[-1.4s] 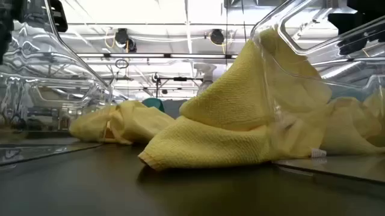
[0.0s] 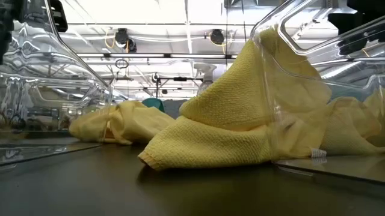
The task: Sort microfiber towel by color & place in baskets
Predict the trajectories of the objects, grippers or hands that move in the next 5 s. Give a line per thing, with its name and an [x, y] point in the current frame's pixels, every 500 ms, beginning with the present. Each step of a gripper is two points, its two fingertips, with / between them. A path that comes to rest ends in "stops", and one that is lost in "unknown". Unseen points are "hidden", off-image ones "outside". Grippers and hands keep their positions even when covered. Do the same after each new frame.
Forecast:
robot's right gripper: [349, 5]/[329, 18] [349, 5]/[329, 18] [349, 5]/[329, 18] [349, 5]/[329, 18] [349, 5]/[329, 18] [349, 5]/[329, 18] [349, 5]/[329, 18] [349, 5]/[329, 18] [349, 5]/[329, 18] outside/[330, 8] outside

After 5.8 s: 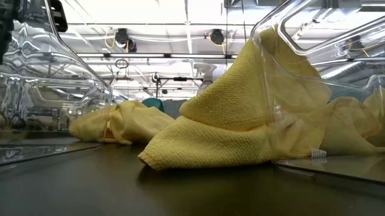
yellow microfiber towel: [244, 114] [244, 114] [244, 114] [244, 114] [243, 111] [263, 96] [300, 72] [336, 48] [346, 65] [340, 106] [339, 114]
robot's right gripper: outside outside outside [333, 21]/[296, 32] [294, 79]/[278, 80] outside outside outside outside outside outside

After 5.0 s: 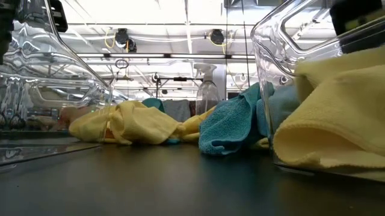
yellow microfiber towel: hidden hidden hidden hidden hidden hidden [358, 93] [354, 57] [353, 35] hidden [370, 84]
robot's right gripper: outside outside outside/[361, 51] outside/[359, 71] outside/[360, 75] outside/[372, 111] [377, 103]/[376, 102] outside outside outside outside

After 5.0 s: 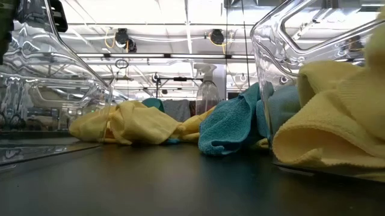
yellow microfiber towel: [370, 84] [371, 103] [371, 102] [370, 98] stops
teal microfiber towel: [155, 117] [155, 117] [155, 117] [155, 117] [155, 117] [155, 117] [155, 117] [155, 117] [155, 117] [154, 109] [153, 60]
robot's left gripper: outside outside outside outside outside outside [118, 24]/[117, 16] [148, 71]/[149, 71] [156, 109]/[157, 107] [153, 100]/[153, 100] [167, 8]/[167, 8]
robot's right gripper: outside outside outside outside outside outside outside/[344, 2] outside/[330, 9] outside/[335, 8] stops

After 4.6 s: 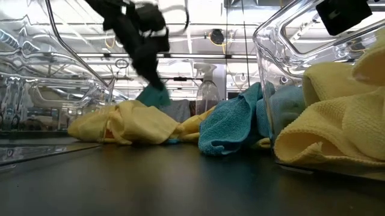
teal microfiber towel: [154, 107] [152, 49] [135, 18] [81, 26] [40, 43] [31, 81] [31, 109] [32, 122] [33, 132] [33, 129] [31, 123]
crumpled yellow microfiber towel: [143, 124] [151, 123] [155, 122] stops
robot's left gripper: [162, 86]/[162, 86] outside outside outside outside outside outside [5, 97]/[1, 97] outside [23, 113]/outside [39, 34]/outside
robot's right gripper: outside/[334, 8] outside/[334, 6] outside/[332, 7] outside/[326, 10] outside/[322, 12] stops

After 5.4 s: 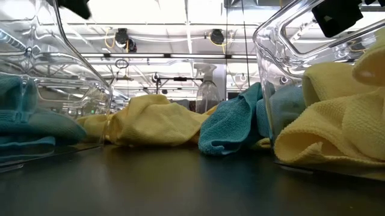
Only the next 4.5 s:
yellow microfiber towel: [99, 128] [99, 128] [99, 128] [100, 128] [101, 127] [109, 120] [144, 83] [175, 53] [193, 47] [212, 42]
robot's left gripper: [92, 18]/[67, 7] [128, 47]/[121, 46] [141, 75]/[138, 74] [145, 107]/[143, 108] [141, 122]/[140, 122] [141, 112]/[141, 112] [160, 50]/[160, 50] outside outside outside
robot's right gripper: outside/[322, 13] outside/[322, 13] outside/[322, 15] outside/[323, 28] outside/[323, 28] outside/[318, 27] outside/[284, 17] outside/[244, 13] [215, 3]/[219, 17] outside/[200, 11]

